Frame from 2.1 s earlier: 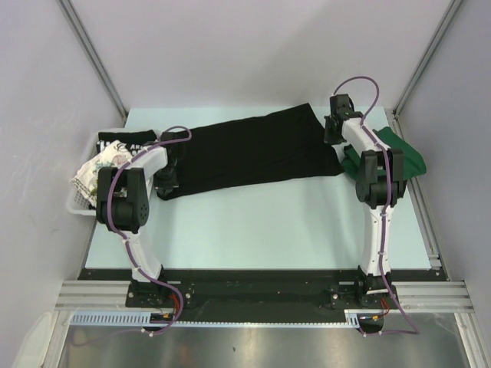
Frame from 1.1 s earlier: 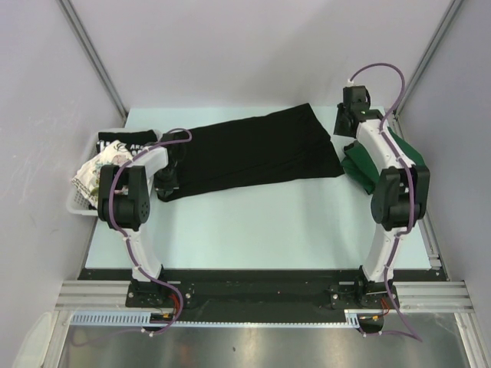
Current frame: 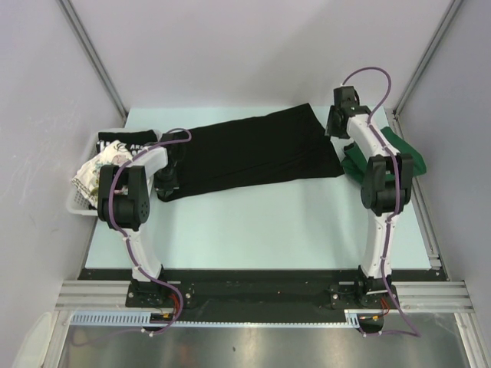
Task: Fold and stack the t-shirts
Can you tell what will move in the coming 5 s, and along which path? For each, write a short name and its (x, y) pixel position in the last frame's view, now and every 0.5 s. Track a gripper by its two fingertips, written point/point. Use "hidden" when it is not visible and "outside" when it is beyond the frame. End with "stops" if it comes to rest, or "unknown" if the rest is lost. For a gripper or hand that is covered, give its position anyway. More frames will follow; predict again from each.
robot's right gripper: (331, 135)/(340, 137) (331, 134)/(340, 137) (326, 137)/(335, 140) (327, 144)/(329, 145) (325, 142)/(325, 142) (322, 131)/(322, 131) (317, 133)/(317, 133) (313, 126)/(313, 126) (309, 128)/(309, 128) (304, 129)/(312, 132) (311, 119)/(328, 123)

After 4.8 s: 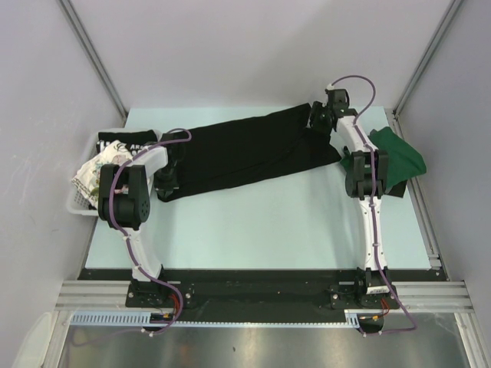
plain black t-shirt: (251, 151) (251, 151) (251, 152) (251, 152) (251, 152) (251, 152) (252, 157) (254, 161) (256, 166) (258, 170) (259, 172)
robot's right gripper: (305, 127)/(316, 130) (321, 127)/(338, 130) (328, 145)/(342, 148) (329, 153)/(339, 155) (334, 157)/(334, 157) (328, 162)/(328, 162) (337, 175)/(337, 175) (345, 179)/(345, 179) (351, 189)/(351, 189) (353, 204)/(353, 204) (352, 206)/(356, 207)

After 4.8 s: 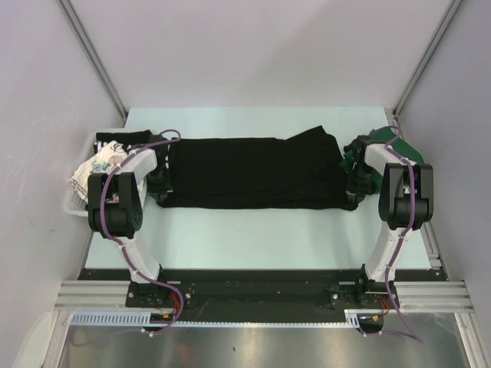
robot's right gripper: (354, 206)/(354, 206) (352, 194)/(358, 195) (340, 171)/(345, 171) (335, 180)/(342, 180) (334, 187)/(334, 187) (336, 165)/(336, 165) (335, 166)/(335, 166) (332, 174)/(342, 175) (331, 186)/(339, 187) (334, 182)/(334, 182) (335, 164)/(335, 164)

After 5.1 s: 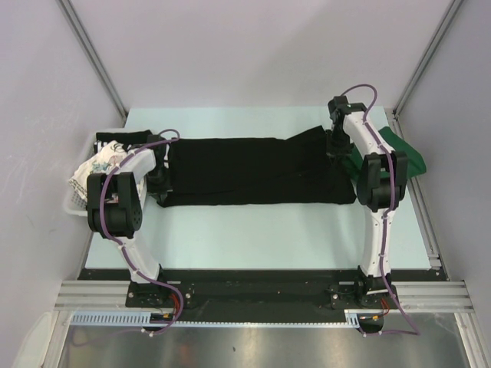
robot's left gripper: (160, 201)/(160, 201) (160, 201)/(160, 201) (160, 201)/(160, 201) (160, 201)/(167, 200) (156, 188)/(166, 187) (151, 176)/(162, 173) (161, 184)/(171, 181) (176, 173)/(186, 170) (197, 166)/(206, 165) (193, 172)/(203, 172) (194, 172)/(203, 172)
robot's right gripper: (335, 165)/(335, 165) (331, 167)/(331, 167) (328, 166)/(328, 166) (326, 165)/(331, 165) (317, 139)/(340, 138) (320, 132)/(344, 131) (323, 134)/(347, 134) (324, 125)/(348, 126) (316, 132)/(336, 133) (313, 120)/(332, 122) (309, 124)/(325, 126)

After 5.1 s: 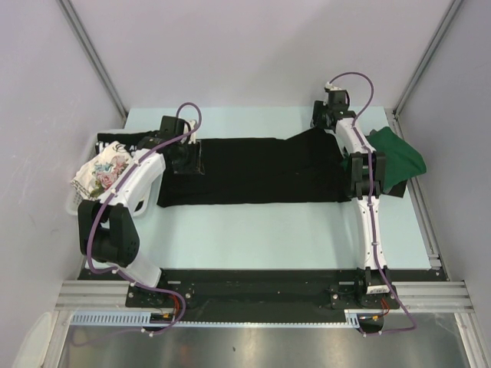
robot's left gripper: (194, 172)/(204, 172) (194, 172)/(204, 172) (195, 172)/(205, 172) (195, 172)/(204, 172) (198, 167)/(207, 167) (197, 142)/(208, 141) (178, 142)/(189, 140) (179, 135)/(193, 133) (173, 139)/(187, 136) (178, 137)/(184, 136) (179, 138)/(179, 138)
robot's right gripper: (312, 124)/(323, 126) (313, 126)/(322, 127) (315, 129)/(323, 129) (320, 130)/(320, 130) (330, 127)/(330, 127) (330, 133)/(330, 133) (330, 135)/(330, 135) (326, 136)/(326, 136) stops

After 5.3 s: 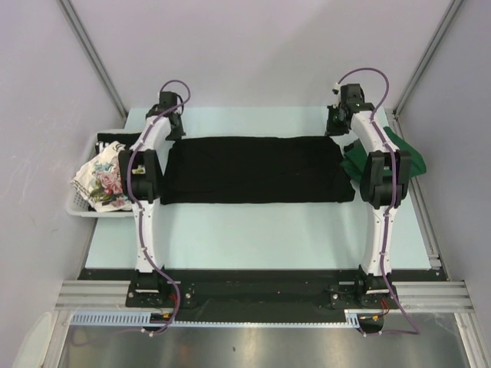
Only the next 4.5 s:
plain black t-shirt: (256, 170) (256, 174) (257, 178) (259, 184) (261, 187) (262, 188) (262, 189) (262, 189) (256, 190) (255, 190)
robot's left gripper: (177, 139)/(177, 139) (176, 138)/(176, 138) (175, 159)/(175, 159) (175, 171)/(175, 171) (171, 184)/(171, 184) (169, 188)/(169, 188) (168, 189)/(168, 189) (165, 190)/(172, 190) (164, 174)/(172, 174) (169, 172)/(177, 172)
robot's right gripper: (327, 135)/(327, 135) (335, 130)/(335, 130) (338, 155)/(338, 155) (344, 175)/(344, 175) (344, 190)/(344, 190) (344, 196)/(344, 196) (342, 200)/(342, 200) (340, 202)/(344, 203) (341, 196)/(348, 196) (342, 189)/(355, 191)

